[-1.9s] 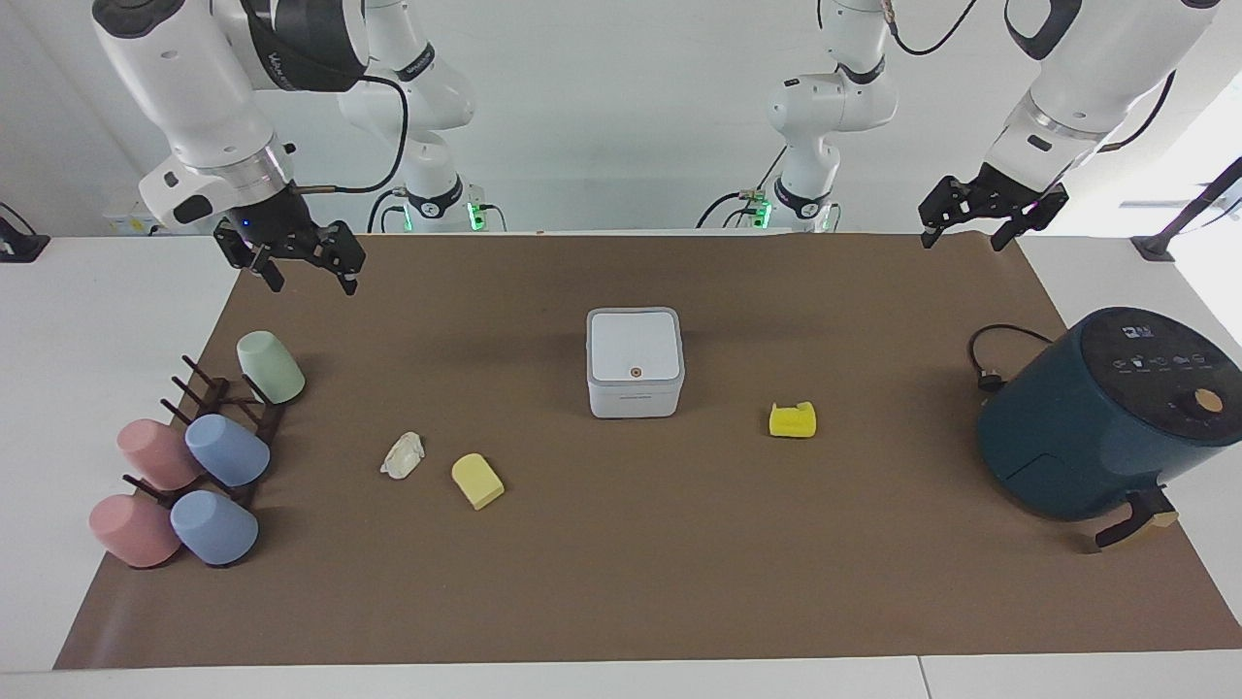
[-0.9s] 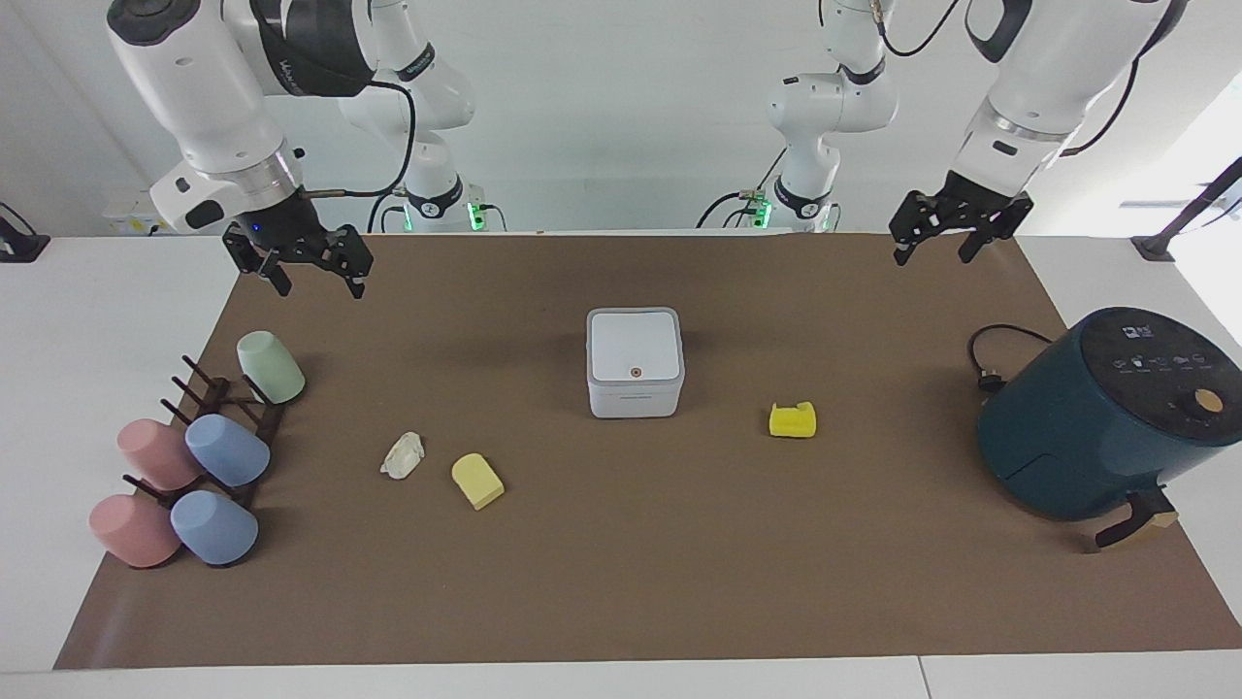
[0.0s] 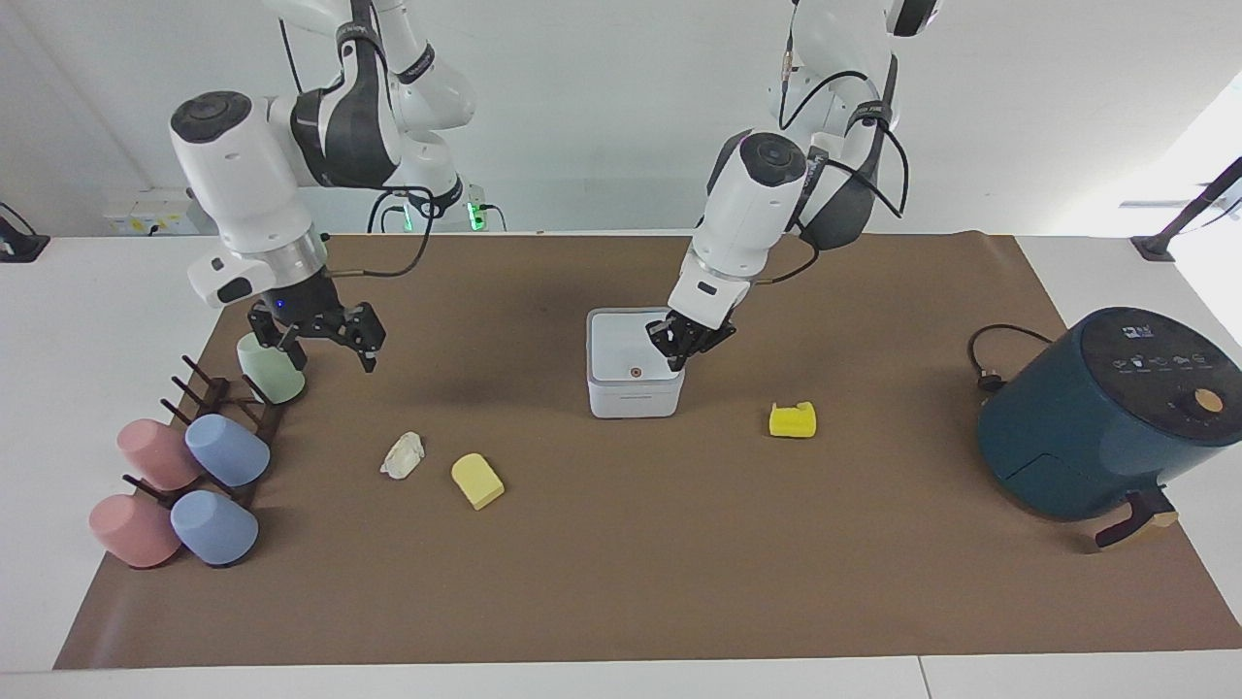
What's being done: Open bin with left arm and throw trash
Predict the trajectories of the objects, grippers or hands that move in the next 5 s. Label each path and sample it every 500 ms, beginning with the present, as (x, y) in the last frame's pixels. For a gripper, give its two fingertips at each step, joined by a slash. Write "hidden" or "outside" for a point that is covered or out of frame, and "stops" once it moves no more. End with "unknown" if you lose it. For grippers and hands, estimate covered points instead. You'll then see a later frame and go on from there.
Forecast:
crumpled white tissue: (402, 456) (402, 456) (402, 456) (409, 460) (388, 403) (364, 367) (359, 356) (493, 335) (608, 337) (644, 344) (656, 348)
robot's left gripper: (674, 368)/(674, 368) (651, 370)/(652, 370) (644, 368)/(645, 368) (632, 363)/(632, 363) (628, 361)/(629, 361) (629, 359)/(630, 359) (745, 333)/(746, 333) (808, 350)/(847, 353) (791, 410)/(844, 411) (764, 432)/(815, 435) (765, 428)/(812, 431)
robot's right gripper: (304, 365)/(368, 367) (336, 437)/(393, 440) (387, 457)/(427, 459) (410, 455)/(412, 455) (387, 391)/(389, 391) (367, 350)/(369, 350) (359, 348)/(362, 348) (495, 328)/(498, 329) (609, 323)/(611, 323) (632, 326)/(644, 325) (590, 327)/(645, 327)

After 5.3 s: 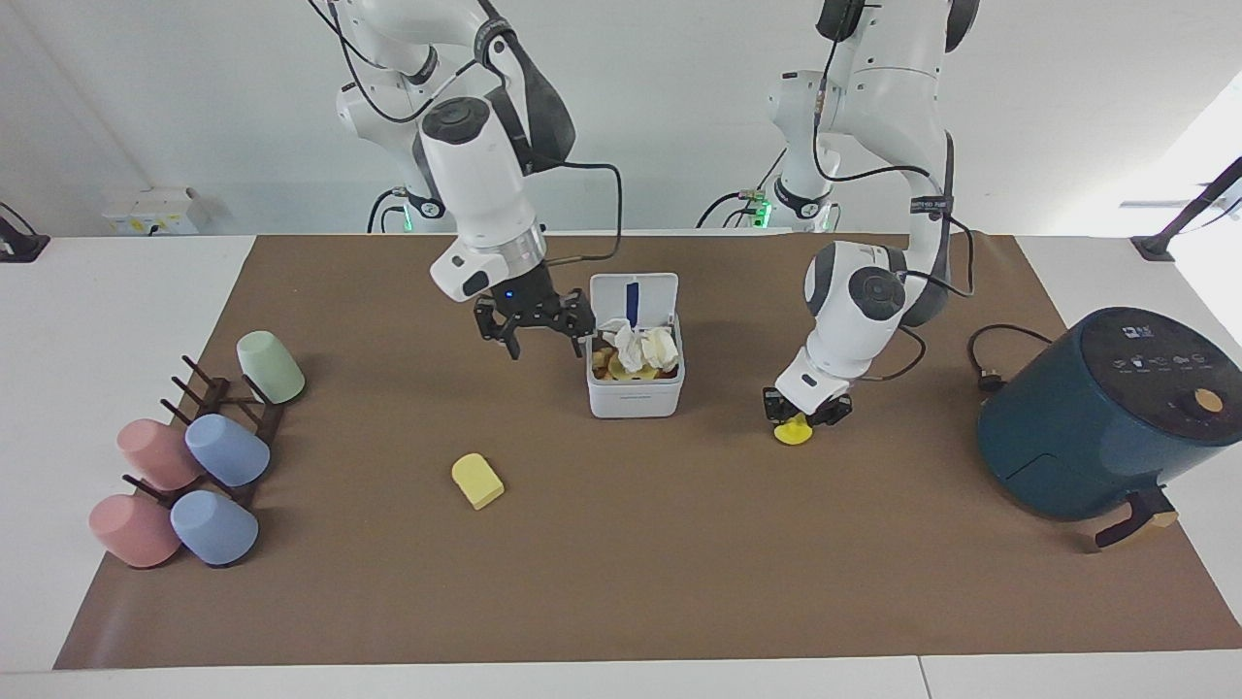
pale yellow sponge: (477, 480) (477, 480) (477, 480) (478, 481) (481, 484) (471, 432) (460, 372) (486, 362) (563, 346) (608, 338) (619, 342)
bright yellow foam piece: (794, 427) (797, 433) (768, 395) (657, 353) (635, 349) stops
robot's left gripper: (777, 430)/(802, 432) (793, 434)/(796, 434) (764, 389)/(768, 389) (643, 349)/(646, 350) (630, 349)/(633, 349) (624, 355)/(627, 355) (611, 343)/(649, 347) (612, 327)/(665, 333) (761, 326)/(818, 326) (944, 284)/(1003, 286) (948, 257)/(1010, 259)
robot's right gripper: (519, 357)/(578, 355) (439, 419)/(498, 407) (455, 476)/(508, 452) (462, 491)/(505, 466) (478, 486)/(483, 484) (466, 426)/(469, 425) (453, 362)/(457, 362) (488, 353)/(491, 353) (564, 342)/(567, 343) (615, 327)/(619, 327) (619, 335)/(622, 335)

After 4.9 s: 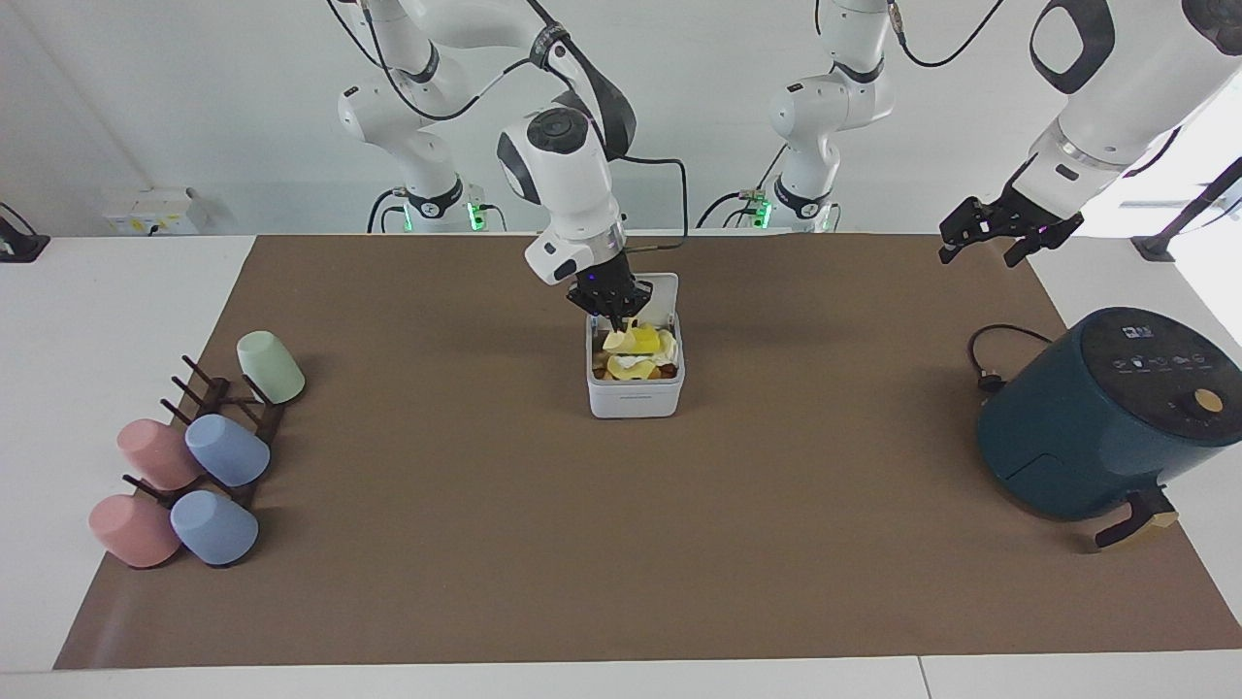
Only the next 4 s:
robot's left gripper: (948, 258)/(1009, 261) (947, 238)/(1013, 242) (939, 241)/(1005, 246) (921, 246)/(987, 251) (925, 255)/(992, 259) stops
robot's right gripper: (620, 331)/(622, 331) (624, 357)/(626, 357) (622, 351)/(637, 352) (601, 324)/(656, 325) (522, 331)/(583, 334) (370, 356)/(434, 359) (307, 309)/(375, 316) (288, 273)/(356, 282) (292, 272)/(361, 280)

